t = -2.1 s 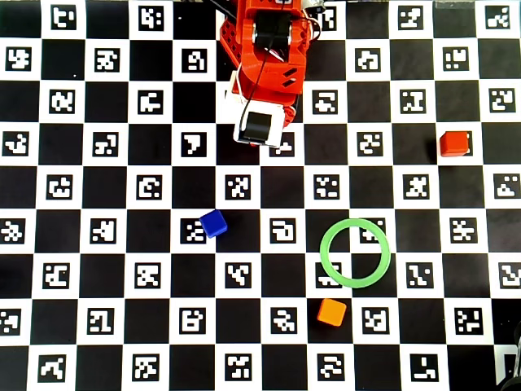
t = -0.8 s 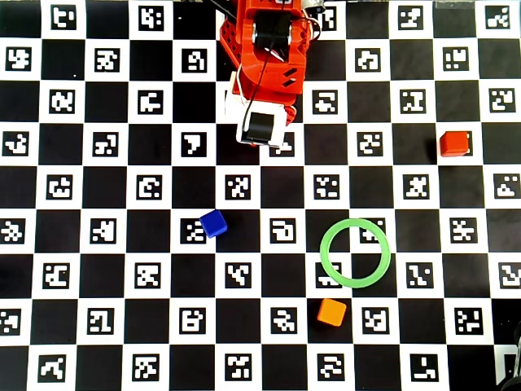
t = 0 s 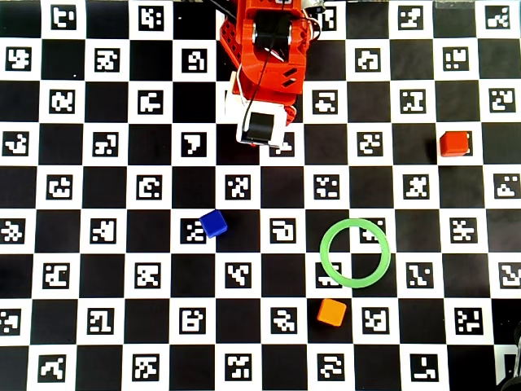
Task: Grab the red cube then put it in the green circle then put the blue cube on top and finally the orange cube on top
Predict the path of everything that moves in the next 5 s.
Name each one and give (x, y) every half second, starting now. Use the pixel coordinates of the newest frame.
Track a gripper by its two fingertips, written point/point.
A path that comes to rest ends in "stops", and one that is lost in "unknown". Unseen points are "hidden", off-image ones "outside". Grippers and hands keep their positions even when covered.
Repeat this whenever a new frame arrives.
red robot gripper: (253, 144)/(259, 145) (253, 144)/(259, 145) (253, 144)/(259, 145) (253, 144)/(259, 145) (259, 142)/(266, 143) (298, 130)/(311, 133) (370, 105)/(402, 112) (399, 112)/(434, 121) (427, 119)/(466, 131) (449, 126)/(490, 140) (443, 133)/(482, 146)

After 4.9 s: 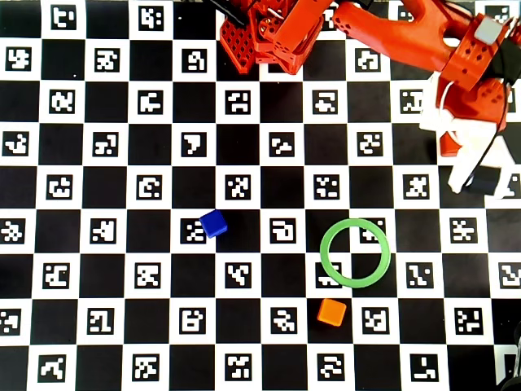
red cube: (454, 144) hidden hidden (454, 144) (454, 144) hidden (446, 143) (442, 144) (435, 147) hidden hidden
red robot gripper: (445, 133)/(484, 146) (435, 135)/(475, 149) (438, 135)/(488, 149) (440, 135)/(492, 148) (436, 138)/(485, 150) (434, 139)/(478, 150) (433, 139)/(460, 147) (431, 140)/(455, 147) (422, 149)/(444, 159) (409, 182)/(424, 200) (396, 216)/(404, 240)

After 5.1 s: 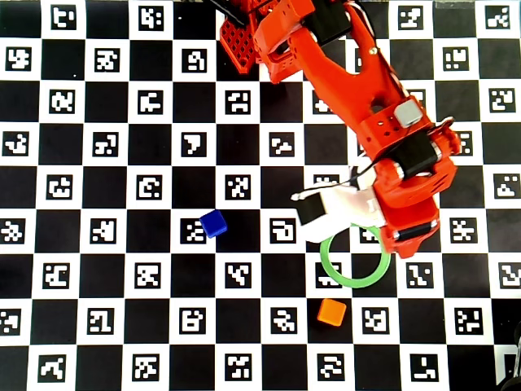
red robot gripper: (394, 223)/(401, 248) (379, 233)/(383, 259) (363, 242)/(365, 269) (359, 242)/(360, 268) (357, 242)/(358, 267) (360, 241)/(360, 266) (361, 240)/(362, 269) (361, 240)/(364, 283) (359, 238)/(363, 293) (333, 231)/(330, 291) (278, 217)/(262, 278)

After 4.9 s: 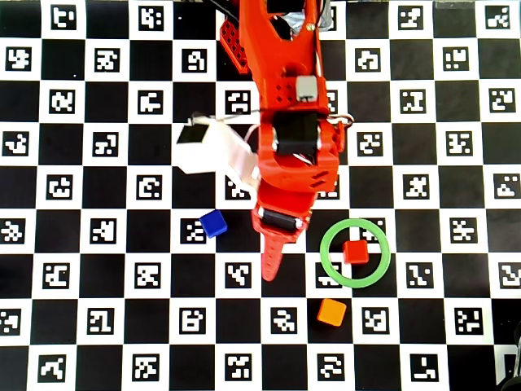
red robot gripper: (282, 218)/(268, 280) (262, 213)/(239, 267) (242, 209)/(210, 254) (229, 207)/(189, 246) (224, 210)/(180, 247) (224, 212)/(183, 245) (225, 214)/(189, 242) (225, 215)/(201, 234) (243, 210)/(223, 229) (279, 214)/(264, 235) (323, 224)/(317, 248)

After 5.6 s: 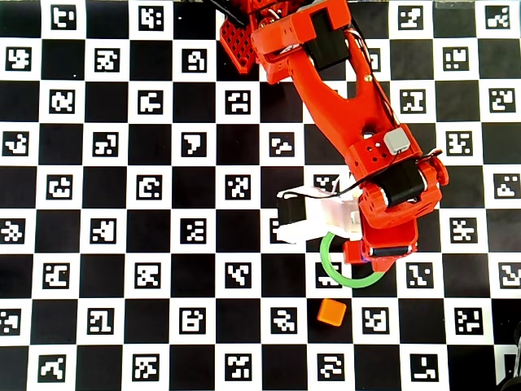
red robot gripper: (375, 237)/(379, 264) (370, 238)/(373, 265) (365, 239)/(366, 267) (362, 239)/(362, 279) (357, 236)/(356, 290) (354, 233)/(351, 287) (357, 238)/(351, 296) (353, 260)/(343, 321) (344, 285)/(332, 341) (340, 295)/(328, 346) (339, 298)/(327, 348)

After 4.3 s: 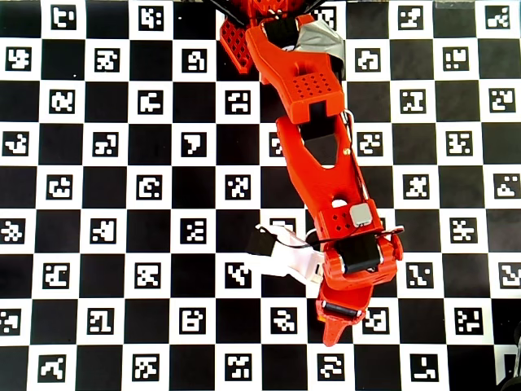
red robot gripper: (341, 293)/(328, 345) (340, 297)/(327, 347) (337, 299)/(326, 341) (334, 300)/(325, 331) (332, 299)/(324, 328) (331, 299)/(323, 326) (339, 284)/(331, 312) (362, 257)/(358, 285) (370, 242)/(367, 270) (366, 241)/(364, 268) (370, 239)/(370, 266)

